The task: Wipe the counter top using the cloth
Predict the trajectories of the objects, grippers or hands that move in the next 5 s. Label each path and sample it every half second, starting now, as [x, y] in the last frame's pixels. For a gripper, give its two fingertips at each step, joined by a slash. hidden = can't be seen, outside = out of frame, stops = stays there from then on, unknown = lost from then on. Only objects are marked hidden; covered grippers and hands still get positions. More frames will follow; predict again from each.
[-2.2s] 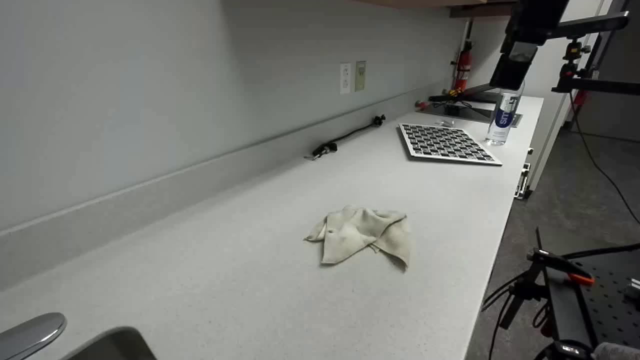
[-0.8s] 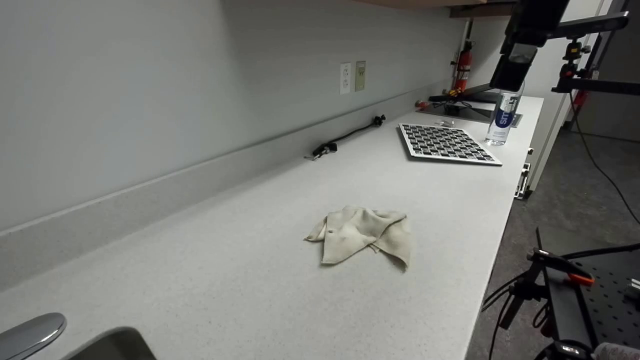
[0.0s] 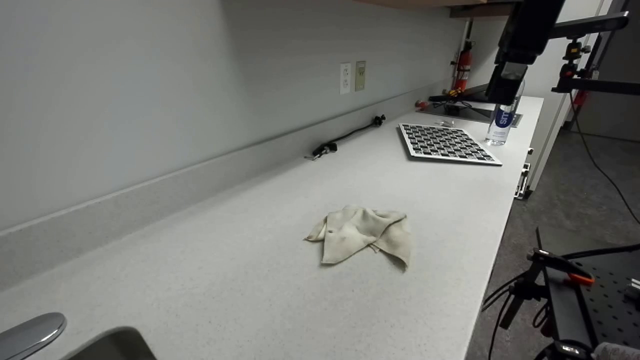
beige cloth: [361, 234] [361, 234] [361, 234] [361, 234] [361, 234] [361, 234] [361, 234] [355, 241] [345, 253] [338, 283] [354, 335]
gripper: [493, 95]/[497, 102] [458, 120]/[453, 133] [429, 154]/[415, 168] [427, 163]/[413, 178] [423, 171]/[409, 186] [393, 192]/[373, 207] [377, 210]/[355, 224] [372, 220]/[355, 230] [359, 227]/[354, 229] [332, 263]/[331, 265] [340, 327]/[340, 331]

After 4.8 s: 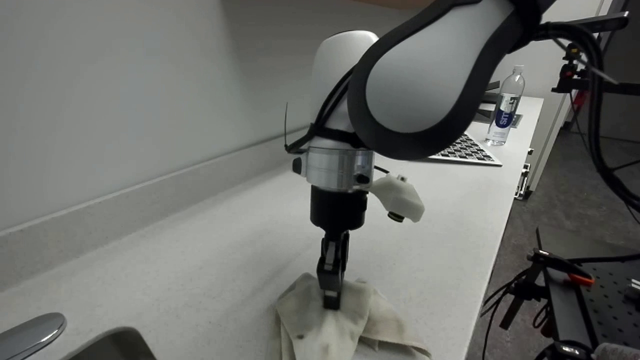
beige cloth: [339, 323] [377, 354] [351, 321] [320, 286] [289, 276] [305, 289] [357, 322] [402, 349] [350, 306] [304, 282] [302, 282]
gripper: [332, 301]/[332, 304] [362, 358]/outside [366, 348]/[367, 353] [314, 276]/[314, 279] [287, 267]/[286, 270] [304, 282]/[303, 285] [363, 330]/[363, 334] [398, 349]/[398, 354] [353, 300]/[352, 303] [294, 268]/[293, 271] [297, 270]/[296, 273]

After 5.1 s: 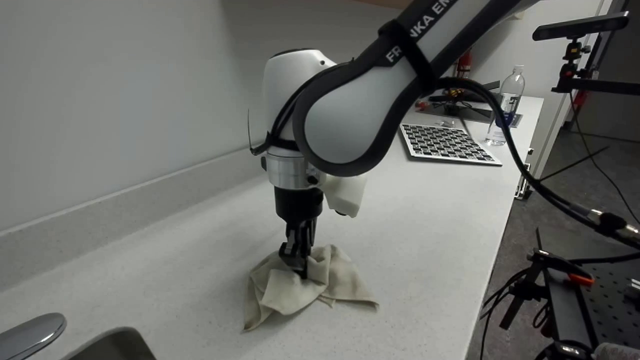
beige cloth: [304, 283] [385, 328] [442, 346] [418, 305] [398, 263] [397, 220] [419, 177] [436, 148] [439, 140] [435, 123] [425, 74]
gripper: [303, 273]/[301, 276] [376, 316]/[376, 320] [429, 336]/[429, 341] [409, 300]/[409, 303] [393, 248]/[393, 251] [393, 204]/[392, 206] [417, 162]/[417, 163] [434, 125]/[434, 126] [436, 128]/[436, 128] [434, 113]/[433, 114] [436, 60]/[436, 61]

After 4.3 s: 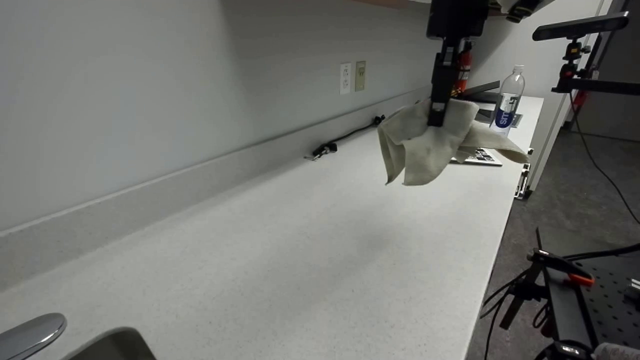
beige cloth: [438, 139] [428, 90] [419, 41] [405, 9] [396, 2] [389, 2] [395, 4] [403, 4] [406, 0] hidden hidden
gripper: [435, 123]/[435, 124] [434, 79]/[434, 80] [431, 21]/[431, 21] outside outside outside outside outside outside outside outside

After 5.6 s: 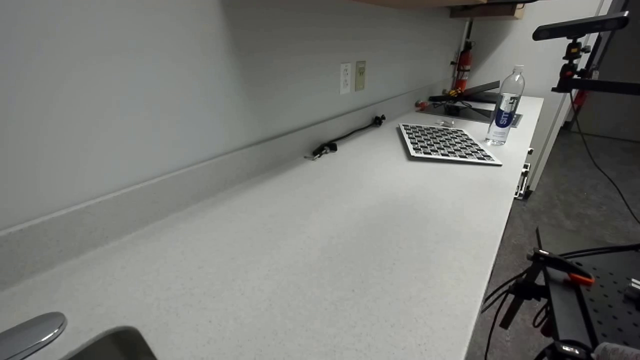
beige cloth: hidden hidden [400, 2] [398, 1] hidden hidden hidden hidden hidden hidden [405, 99]
gripper: outside outside outside outside outside outside outside outside outside [425, 23]/[424, 23] [405, 90]/[403, 90]

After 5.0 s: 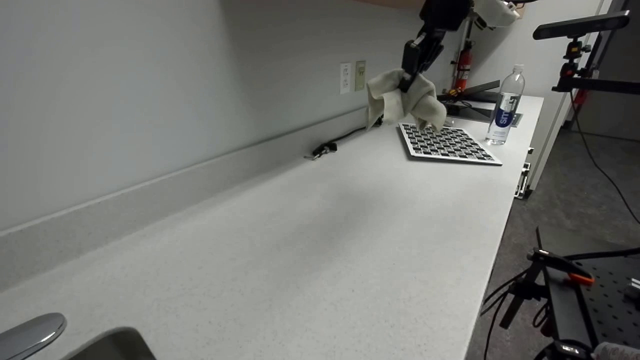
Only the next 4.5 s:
beige cloth: [405, 99] [403, 109] [402, 117] [403, 119] [409, 124] [429, 143] [449, 153] [470, 163] [484, 164] [489, 160]
gripper: [405, 90]/[403, 90] [400, 107]/[399, 108] [405, 108]/[403, 109] [406, 109]/[404, 110] [412, 116]/[410, 116] [434, 135]/[432, 135] [451, 155]/[449, 155] [477, 166]/[474, 166] [498, 151]/[495, 151] [488, 152]/[485, 153]

